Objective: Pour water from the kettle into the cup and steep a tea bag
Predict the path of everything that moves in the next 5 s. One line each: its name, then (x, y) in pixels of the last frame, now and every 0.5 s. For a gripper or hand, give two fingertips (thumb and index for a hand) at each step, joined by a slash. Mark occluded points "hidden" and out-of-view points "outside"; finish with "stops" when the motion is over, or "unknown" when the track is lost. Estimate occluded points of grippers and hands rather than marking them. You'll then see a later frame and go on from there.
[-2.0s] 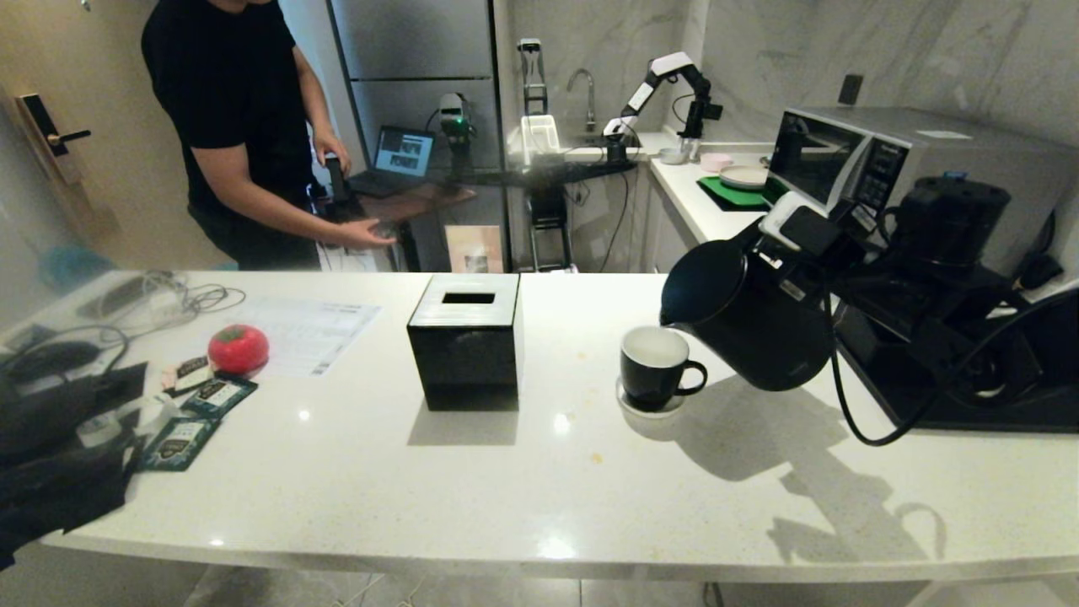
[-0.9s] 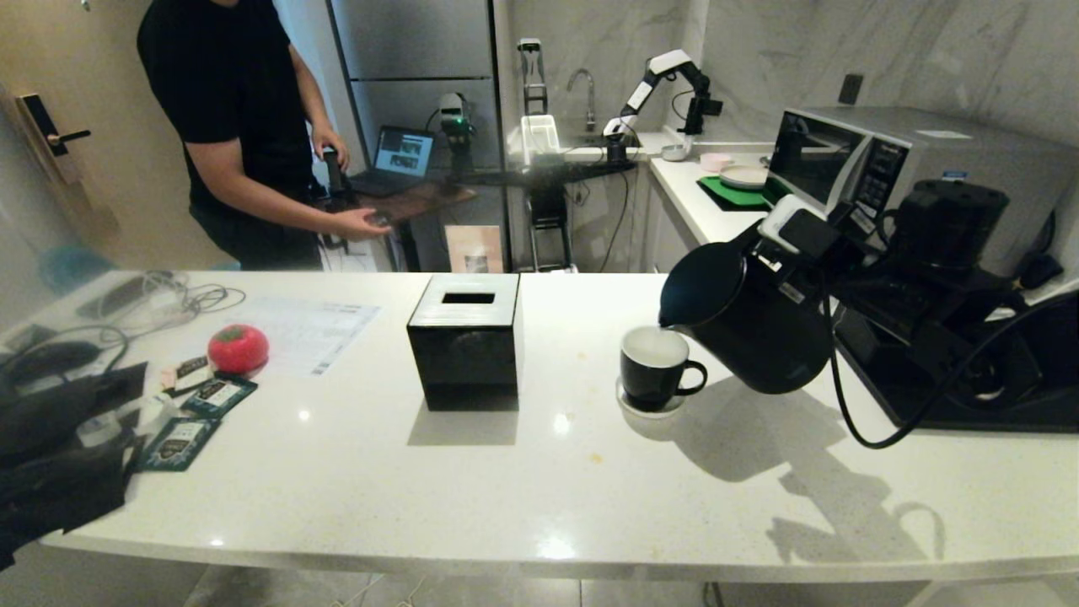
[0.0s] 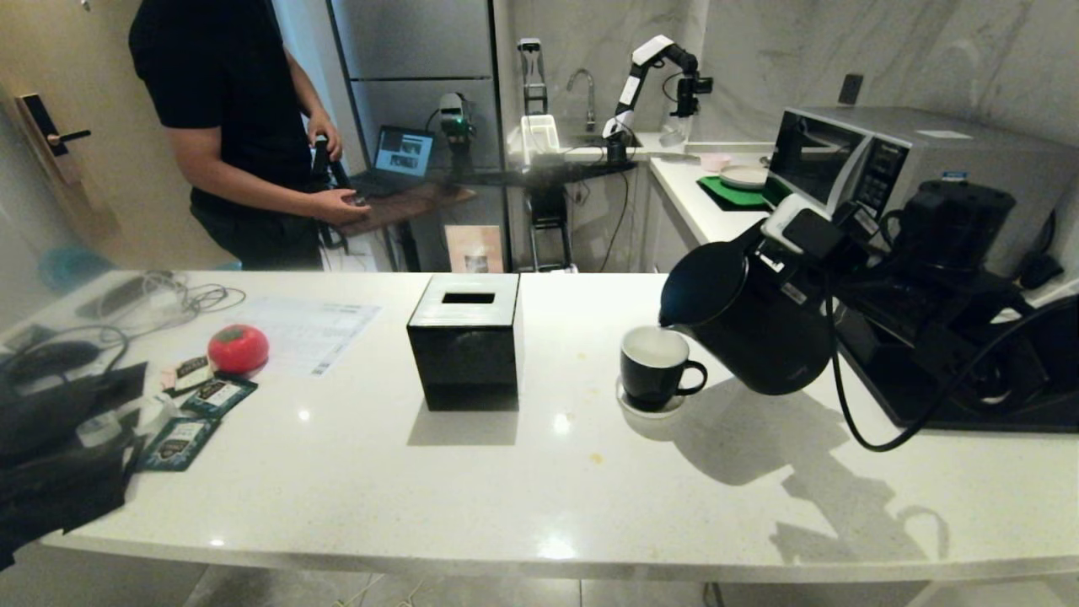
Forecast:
black electric kettle: (754, 314) (755, 314) (758, 315) (760, 316) (760, 318) (762, 316) (770, 308) (782, 298) (802, 287) (848, 272) (933, 260)
hand on the left: (354, 192)/(369, 209) (375, 166)/(389, 177) (402, 139)/(412, 146) (413, 141)/(423, 149) (421, 150)/(430, 158) (428, 157)/(436, 164) (431, 160)/(440, 169) (433, 161)/(442, 169) (433, 163)/(442, 171) (435, 162)/(444, 170) (427, 151)/(437, 157)
hand on the right: (315, 143)/(335, 155) (321, 136)/(341, 146) (328, 130)/(346, 136) (332, 128)/(348, 136) outside outside (351, 132)/(365, 141) (357, 132)/(371, 142) (360, 134)/(376, 142) (360, 134)/(377, 143) (348, 131)/(365, 139)
robot's right gripper: (772, 215)/(789, 198) (773, 218)/(790, 201) (774, 218)/(790, 201) (774, 218)/(790, 200) (774, 220)/(790, 202) (781, 220)/(797, 204) (797, 211)/(815, 196) (827, 206)/(849, 193) (846, 197)/(870, 187) (917, 184)/(944, 176) (1019, 179)/(1050, 175)

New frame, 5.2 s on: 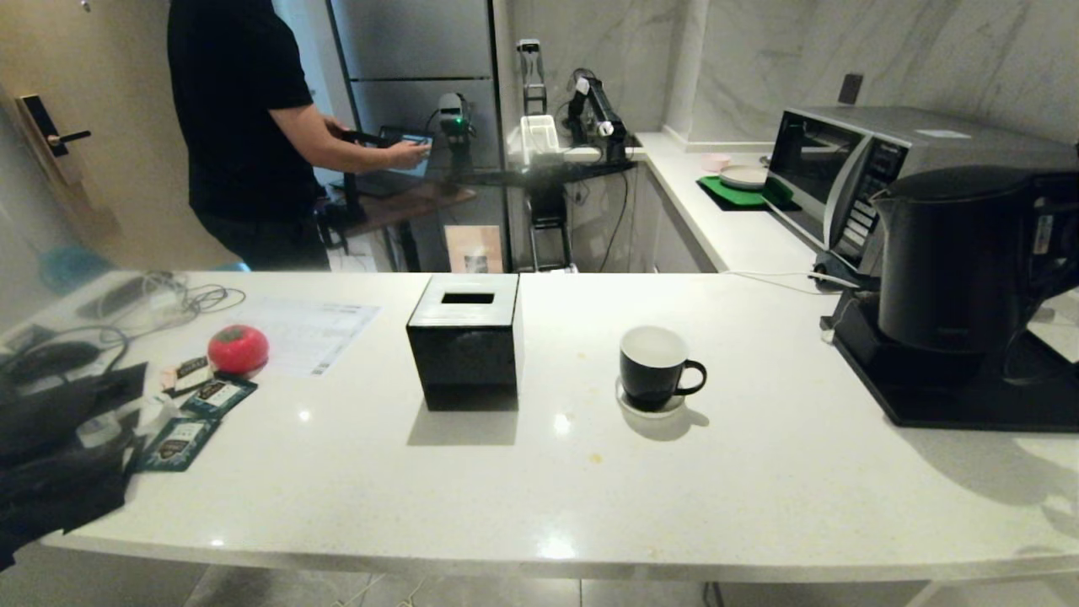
black electric kettle: (968, 258) (1040, 261) (1073, 273) (1075, 284) (1066, 297) (1055, 309) (1047, 314) (1041, 315) (1037, 314) stops
hand on the left: (420, 143)/(430, 150) (412, 139)/(422, 145) (413, 140)/(423, 152) (413, 138)/(423, 150) (413, 137)/(423, 149) (420, 141)/(428, 160) (427, 140)/(435, 166) (433, 138)/(440, 164) (437, 142)/(445, 166) stops
robot's right gripper: (1064, 178)/outside outside outside outside outside outside outside outside outside outside outside

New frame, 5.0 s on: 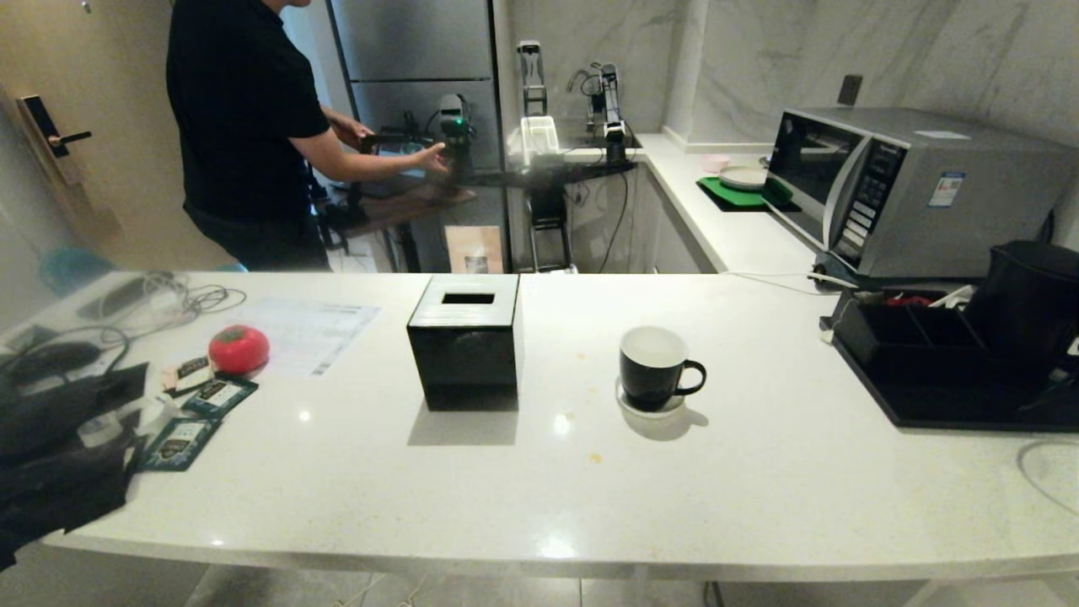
hand on the left: (442, 145)/(448, 167) (443, 147)/(448, 170) (440, 140)/(448, 165) (436, 133)/(448, 160) (416, 114)/(424, 131) (390, 119)/(396, 131) (374, 143)/(380, 155) (367, 157)/(373, 169) (364, 160)/(370, 174) (357, 151)/(363, 168) (300, 37)/(310, 49)
hand on the right: (356, 133)/(374, 137) (356, 133)/(374, 137) (353, 132)/(371, 135) (350, 130)/(368, 133) (328, 126)/(345, 131) outside outside outside (289, 191)/(302, 197) (287, 192)/(302, 197) (290, 194)/(310, 196)

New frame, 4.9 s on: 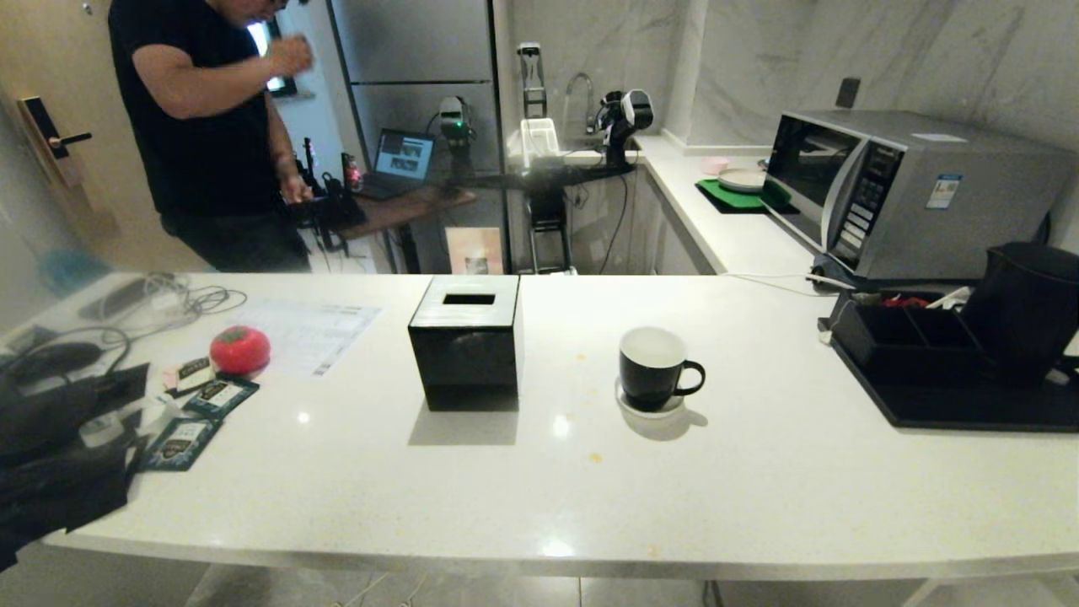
hand on the left: (300, 37)/(310, 49) outside outside (238, 8)/(246, 24) (285, 198)/(303, 210) (297, 263)/(317, 274) (296, 265)/(314, 277) (297, 266)/(316, 277) (298, 266)/(317, 277) (358, 172)/(369, 187) (361, 154)/(368, 167)

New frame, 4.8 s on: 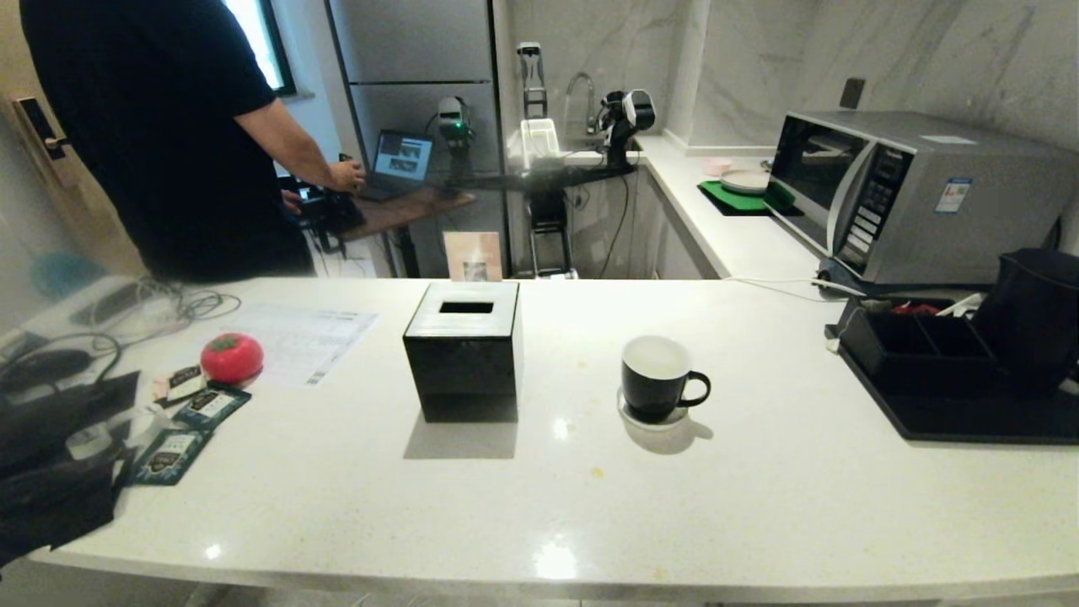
hand on the left: (357, 164)/(364, 177) (365, 140)/(374, 152) (388, 141)/(398, 158) (411, 144)/(423, 166) (432, 146)/(445, 173) (434, 145)/(447, 171) (436, 143)/(448, 168) (438, 140)/(450, 166) (439, 136)/(453, 162) (433, 133)/(449, 158) (415, 129)/(433, 151)
hand on the right: (283, 196)/(300, 207) (285, 172)/(302, 177) (306, 156)/(322, 162) (328, 141)/(344, 147) (348, 128)/(363, 135) (350, 129)/(365, 136) (353, 129)/(366, 136) (355, 130)/(369, 137) (356, 129)/(370, 136) (351, 127)/(364, 133) outside
robot's right gripper: outside outside outside (956, 243)/(991, 245) (895, 248)/(962, 251) (864, 268)/(937, 268) (861, 289)/(936, 289) (861, 288)/(936, 289) (863, 293)/(939, 294) (870, 294)/(929, 295) (896, 296)/(898, 296)

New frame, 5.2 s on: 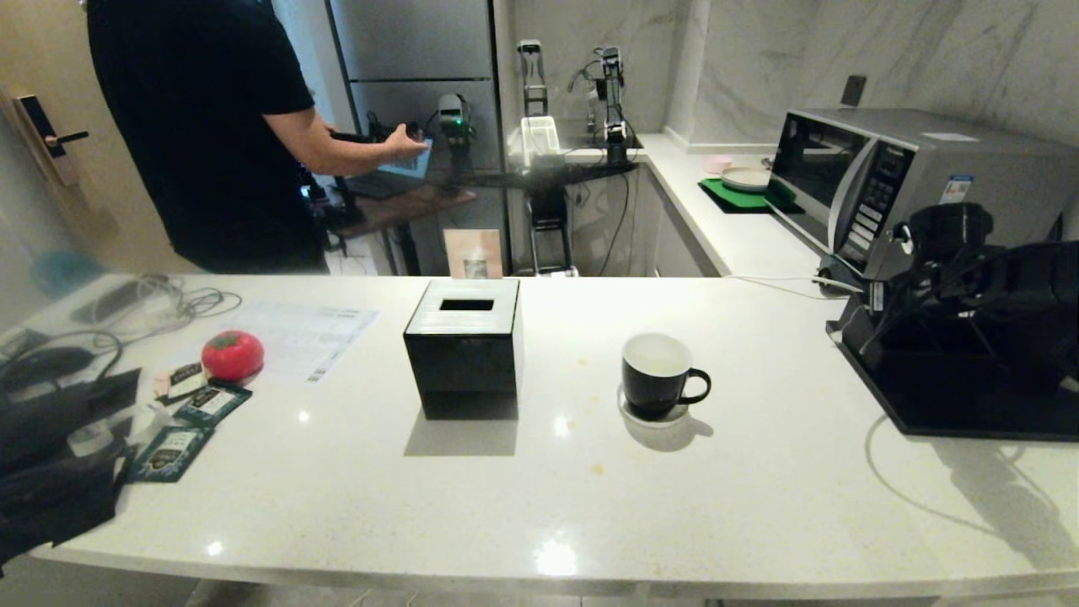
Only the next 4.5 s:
hand on the left: (405, 126)/(425, 145) (398, 139)/(409, 148) (402, 138)/(411, 149) (407, 135)/(415, 149) (412, 132)/(419, 147) (416, 136)/(423, 149) (423, 141)/(429, 154) (430, 146)/(435, 158) (434, 150)/(441, 163) (440, 152)/(446, 166)
robot's right gripper: (895, 296)/(897, 296) (897, 292)/(900, 292) (905, 279)/(908, 279) (912, 277)/(914, 277) (917, 270)/(920, 270) (915, 269)/(917, 269) (905, 281)/(907, 281) (899, 288)/(901, 288) (880, 288)/(918, 291) (870, 286)/(934, 290)

